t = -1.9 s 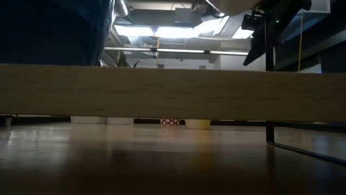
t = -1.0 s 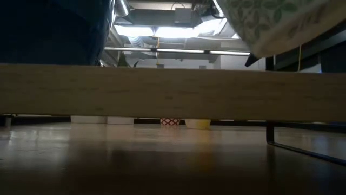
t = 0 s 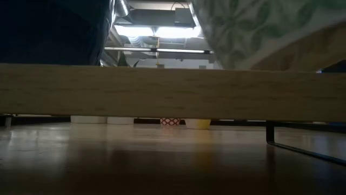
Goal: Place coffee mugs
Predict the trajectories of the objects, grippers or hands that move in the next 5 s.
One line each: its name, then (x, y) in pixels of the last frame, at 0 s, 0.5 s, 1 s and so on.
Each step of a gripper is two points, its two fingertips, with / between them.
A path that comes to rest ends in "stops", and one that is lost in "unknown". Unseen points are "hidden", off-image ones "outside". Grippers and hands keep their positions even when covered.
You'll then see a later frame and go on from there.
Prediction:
white mug with green leaf pattern: (273, 24) (269, 24) (264, 24) (264, 24) (264, 26) (261, 28) (266, 29) (275, 30) (276, 31) (279, 31) (281, 31)

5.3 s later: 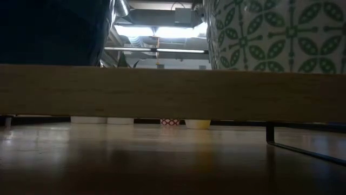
yellow and white mug: (198, 113) (198, 113) (198, 113) (198, 113) (197, 112) (167, 69) (138, 26) (116, 32) (112, 39) (106, 40) (102, 41)
left gripper: outside (197, 51)/(192, 48) (192, 92)/(188, 88) (194, 104)/(190, 100) (195, 105)/(192, 102) outside outside outside outside outside outside

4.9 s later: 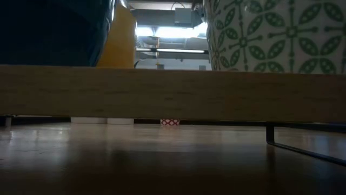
left gripper: outside outside outside outside (182, 47)/(175, 42) (183, 69)/(176, 65) (174, 46)/(169, 43) (166, 24)/(161, 22) (162, 17)/(159, 15) (161, 14)/(157, 12) (159, 11)/(156, 9)
right gripper: outside outside outside outside outside outside outside (185, 49)/(189, 47) (180, 62)/(184, 60) (173, 79)/(178, 77) (168, 93)/(173, 93)

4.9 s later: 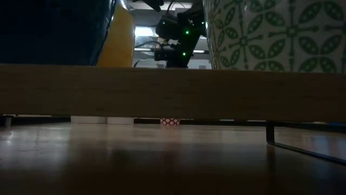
red and white lattice mug: (170, 113) (170, 113) (170, 112) (167, 112) (164, 112) stops
left gripper: (159, 11)/(156, 9) (159, 11)/(155, 8) (159, 10)/(155, 8) outside outside outside outside outside outside (154, 8)/(150, 5) (154, 35)/(150, 32)
right gripper: (168, 92)/(173, 91) (168, 99)/(173, 99) (169, 106)/(173, 106) (167, 104)/(171, 104) (166, 103)/(170, 103) (163, 100)/(168, 100) (162, 91)/(169, 91) (166, 51)/(172, 49) outside outside outside

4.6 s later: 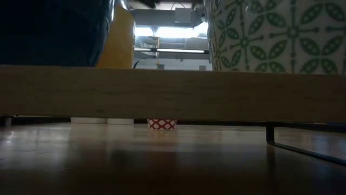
red and white lattice mug: (162, 113) (162, 113) (162, 113) (162, 113) (165, 96) (178, 52) (188, 29) (191, 32) (195, 35) stops
left gripper: (154, 8)/(150, 5) (154, 42)/(150, 39) (154, 76)/(150, 73) (154, 104)/(150, 101) (156, 90)/(152, 88) (166, 46)/(161, 46) (172, 19)/(165, 20) (176, 18)/(169, 20) (180, 18)/(174, 19) (181, 18)/(174, 19) (183, 20)/(176, 21)

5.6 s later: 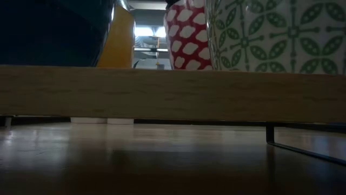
red and white lattice mug: (200, 40) (206, 40) stops

